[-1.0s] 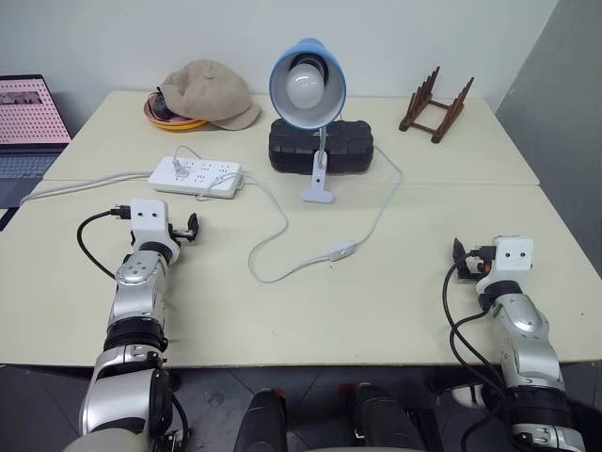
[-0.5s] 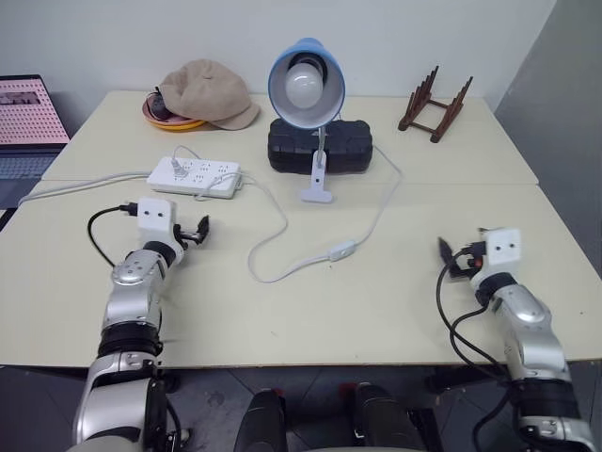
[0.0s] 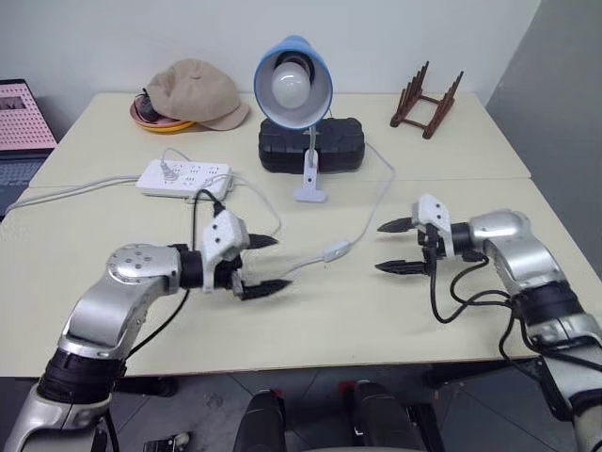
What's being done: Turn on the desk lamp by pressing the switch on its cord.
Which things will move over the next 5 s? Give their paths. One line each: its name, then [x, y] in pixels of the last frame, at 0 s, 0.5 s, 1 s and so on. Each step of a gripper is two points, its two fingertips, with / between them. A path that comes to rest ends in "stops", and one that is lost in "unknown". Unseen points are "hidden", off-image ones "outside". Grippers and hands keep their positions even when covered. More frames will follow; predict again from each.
white inline cord switch: [336, 250] [339, 250] [338, 250] [336, 249] [332, 228] [345, 210] [345, 226] [344, 235] [337, 234] [336, 239] [337, 240]
left gripper: [278, 241]/[293, 282] [270, 256]/[286, 297] [268, 256]/[284, 296] [270, 253]/[287, 292] [279, 247]/[297, 276] [303, 231]/[320, 237] [328, 230]/[343, 237] [342, 214]/[357, 217] [329, 236]/[340, 239] [331, 237]/[336, 239] [325, 238]/[331, 242]
right gripper: [377, 229]/[374, 266] [341, 227]/[347, 263] [341, 237]/[347, 267] [343, 242]/[344, 253] [345, 227]/[341, 238] [359, 220]/[353, 225] [360, 234]/[354, 241] [358, 239]/[352, 248] [353, 240]/[347, 249] stops

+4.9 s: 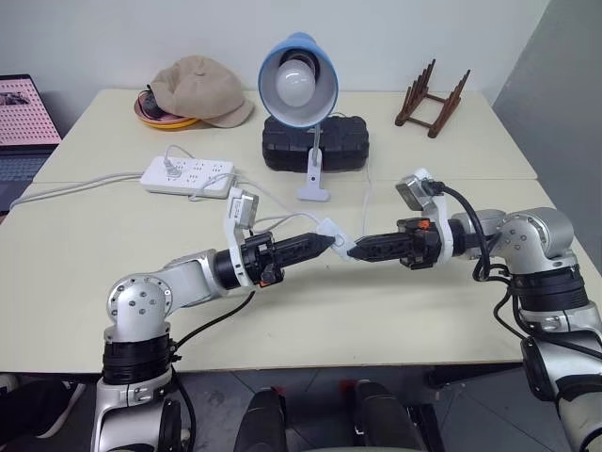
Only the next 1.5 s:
left gripper: [331, 238]/[336, 240] [301, 236]/[314, 247] [271, 235]/[292, 255] [251, 227]/[278, 257]

